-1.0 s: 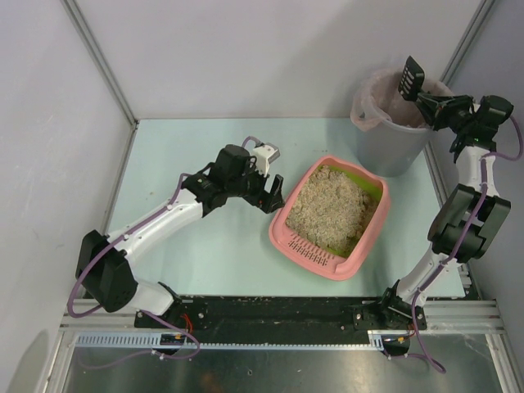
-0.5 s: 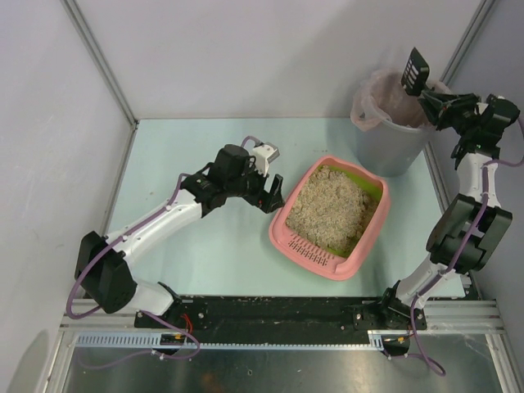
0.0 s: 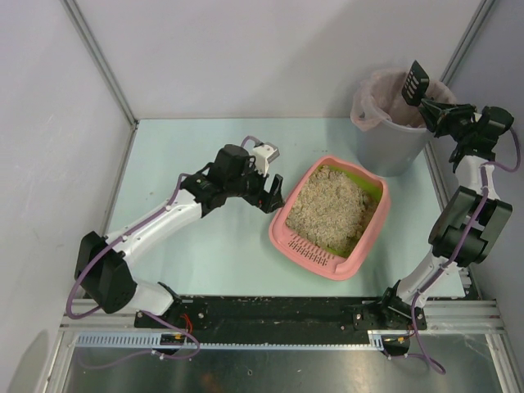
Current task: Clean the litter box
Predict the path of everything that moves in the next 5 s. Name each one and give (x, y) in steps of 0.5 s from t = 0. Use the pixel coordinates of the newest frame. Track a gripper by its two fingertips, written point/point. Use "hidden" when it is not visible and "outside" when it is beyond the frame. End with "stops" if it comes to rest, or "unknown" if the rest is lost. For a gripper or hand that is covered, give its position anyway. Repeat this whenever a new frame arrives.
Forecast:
black slotted litter scoop: (418, 87) (415, 75) (413, 62) (379, 90) (349, 164) (335, 191) (329, 205) (325, 206) (324, 207) (327, 208) (328, 208)
robot's left gripper: (265, 189)/(284, 203) (262, 185)/(282, 199) (257, 178)/(278, 193) (257, 175)/(278, 189) (253, 180)/(274, 193) (248, 177)/(270, 189) (245, 175)/(268, 187) (244, 175)/(266, 187) (243, 174)/(265, 186) (235, 171)/(259, 181) (207, 160)/(233, 162)
robot's right gripper: (423, 102)/(421, 107) (423, 90)/(422, 94) (412, 85)/(414, 89) (382, 112)/(388, 114) (356, 183)/(362, 184) (334, 205)/(340, 206) (329, 215)/(334, 218) (324, 220)/(329, 223) (312, 220)/(332, 228) (315, 203)/(337, 208) (359, 176)/(382, 183)

